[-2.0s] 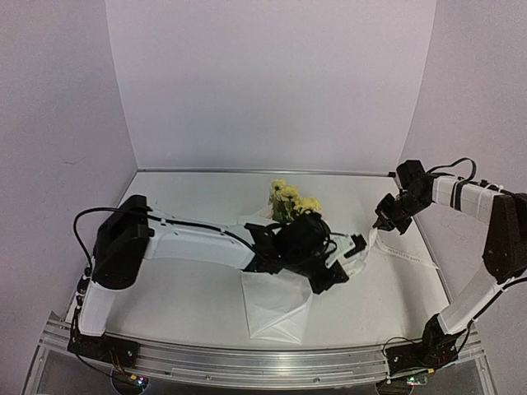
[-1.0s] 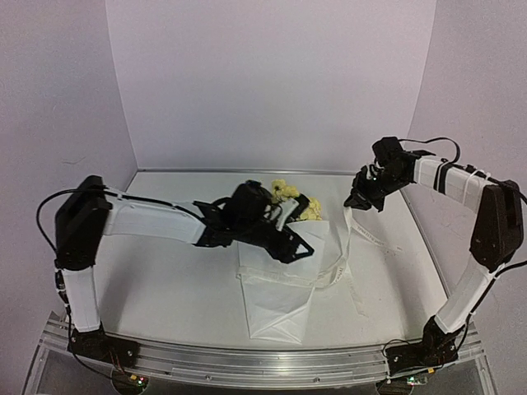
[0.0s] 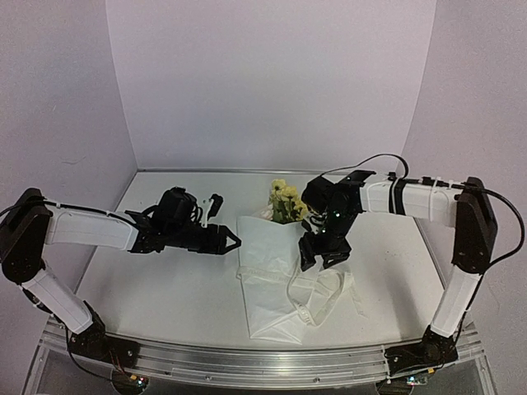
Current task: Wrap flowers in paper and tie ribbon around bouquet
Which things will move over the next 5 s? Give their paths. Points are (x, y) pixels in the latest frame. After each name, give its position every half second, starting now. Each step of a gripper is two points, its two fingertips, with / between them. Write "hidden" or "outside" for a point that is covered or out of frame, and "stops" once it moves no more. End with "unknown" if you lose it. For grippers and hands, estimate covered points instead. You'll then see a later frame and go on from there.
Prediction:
cream printed ribbon: (309, 290) (309, 290) (309, 290) (311, 290) (314, 289) (315, 277) (311, 269) (303, 280) stops
left gripper: (241, 242)/(239, 245) (240, 244)/(237, 248) (259, 251)/(255, 255) (261, 263)/(252, 266) (261, 274)/(249, 277) (262, 273)/(250, 277) (263, 266)/(254, 271) (263, 253)/(260, 256) stops
right gripper: (302, 270)/(324, 267) (294, 269)/(313, 268) (299, 271)/(304, 271) (303, 265)/(307, 266) (307, 259)/(310, 261) (319, 215)/(323, 218) (303, 206)/(307, 209) (275, 265)/(277, 268) (273, 273)/(275, 275) stops

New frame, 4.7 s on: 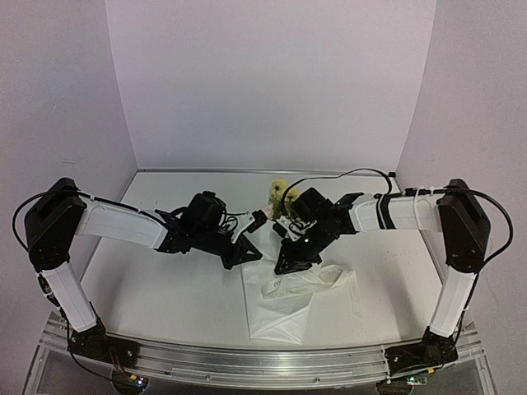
left gripper: (263, 255)/(260, 258) (261, 254)/(259, 257) (259, 253)/(257, 256) (258, 253)/(256, 255) (258, 253)/(256, 256) (256, 250)/(253, 255) (253, 236)/(249, 241) (253, 234)/(249, 239) (253, 243)/(247, 248) (249, 244)/(245, 248) (238, 235)/(233, 238)
right gripper: (275, 272)/(278, 274) (274, 274)/(276, 277) (272, 277)/(274, 280) (271, 276)/(273, 279) (270, 268)/(273, 270) (277, 264)/(279, 267) (293, 260)/(297, 264) (316, 264)/(322, 270) (327, 267)/(334, 275) (336, 271)/(343, 279) (342, 280)/(349, 286)

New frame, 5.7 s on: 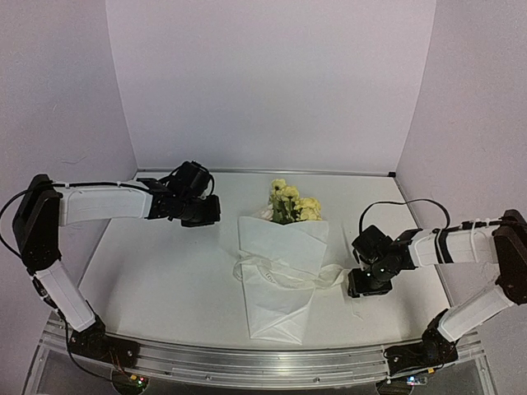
cream printed ribbon: (291, 277) (285, 273) (278, 271) (276, 270) (275, 270) (274, 270) (274, 267) (275, 268) (278, 270) stops
left gripper: (219, 220)/(214, 223) (195, 214)/(191, 218) (174, 221)/(169, 227) (168, 224)/(164, 230) (170, 223)/(166, 230) (166, 223)/(163, 229) (153, 228)/(150, 235) (147, 232)/(144, 239) (158, 225)/(148, 239) (200, 240)/(188, 259) (218, 244)/(209, 264)
right gripper: (349, 294)/(357, 297) (348, 283)/(353, 286) (361, 278)/(366, 281) (360, 278)/(367, 281) (333, 272)/(352, 277) (331, 272)/(337, 276) (355, 267)/(359, 271) (369, 269)/(373, 273) (367, 269)/(379, 276) (346, 274)/(360, 285) (331, 274)/(345, 290)

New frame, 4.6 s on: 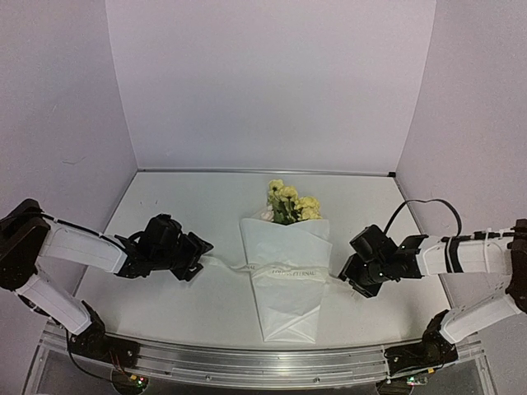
paper-wrapped yellow flower bouquet: (287, 263) (287, 263) (287, 263) (287, 263) (287, 263) (286, 263) (286, 263) (284, 259) (280, 252) (271, 255) (261, 256)
cream printed ribbon: (278, 271) (278, 271) (278, 271) (278, 271) (278, 271) (278, 270) (278, 270) (276, 270) (272, 269) (263, 276) (262, 278)
left gripper: (213, 246)/(203, 267) (219, 243)/(211, 264) (233, 254)/(224, 275) (238, 260)/(232, 274) (240, 266)/(238, 269) (239, 266)/(237, 269) (235, 266)/(233, 270) (213, 263)/(211, 267) (170, 256)/(169, 259) (152, 260)/(150, 263) (145, 249)/(140, 256)
right gripper: (338, 276)/(352, 288) (328, 273)/(342, 291) (335, 268)/(349, 289) (332, 270)/(345, 291) (327, 274)/(338, 294) (330, 271)/(334, 279) (334, 272)/(338, 278) (348, 273)/(351, 277) (371, 275)/(375, 277) (386, 284)/(390, 287) (396, 284)/(403, 287)

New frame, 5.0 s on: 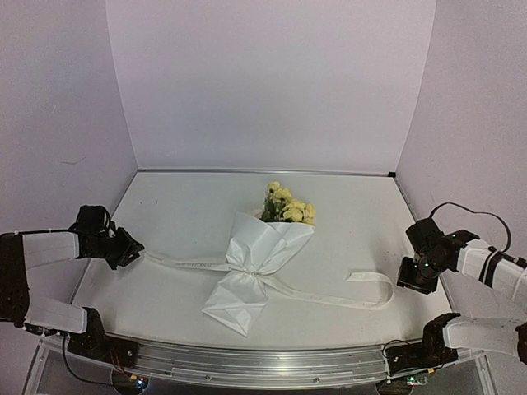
paper-wrapped yellow flower bouquet: (260, 256) (260, 256) (260, 256) (260, 256) (261, 255) (274, 249) (265, 253) (272, 255) (278, 257) (286, 259) (289, 259)
cream printed ribbon: (262, 278) (262, 278) (262, 278) (262, 278) (262, 277) (264, 265) (265, 272) (270, 275) (275, 279) (284, 283) (288, 284)
left gripper: (144, 248)/(139, 255) (171, 220)/(167, 225) (204, 254)/(194, 259) (212, 270)/(201, 273) (216, 265)/(211, 268) (232, 245)/(228, 248) (217, 264)/(215, 268) (252, 267)/(249, 271) (287, 270)/(284, 274) (305, 291)/(301, 295) (318, 292)/(312, 296)
right gripper: (397, 284)/(403, 287) (361, 281)/(370, 288) (316, 297)/(326, 302) (281, 307)/(293, 311) (273, 291)/(279, 295) (305, 291)/(309, 294) (342, 293)/(346, 296) (349, 289)/(353, 293) (356, 286)/(361, 289) (352, 281)/(356, 285) (350, 281)/(354, 285)

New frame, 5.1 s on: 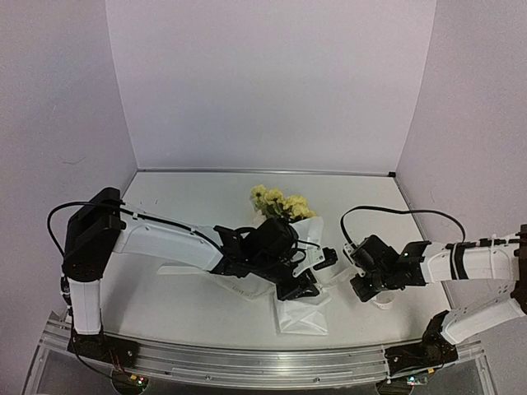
cream printed ribbon: (288, 284) (288, 284) (286, 282) (284, 284) (281, 283) (279, 283) (277, 285) (271, 291) stops
left gripper: (319, 292)/(314, 295) (327, 296)/(319, 300) (322, 284)/(315, 265) (307, 281)/(299, 262) (312, 277)/(307, 264) (312, 273)/(310, 267) (296, 275)/(295, 273) (284, 292)/(283, 290) (281, 287)/(280, 285) stops
right gripper: (350, 281)/(354, 285) (351, 272)/(355, 276) (351, 259)/(355, 266) (325, 255)/(329, 258) (317, 249)/(320, 251) (309, 244)/(316, 248) (307, 247)/(328, 261) (310, 277)/(325, 281) (302, 291)/(308, 295) (298, 294)/(303, 297) (297, 300)/(301, 304)

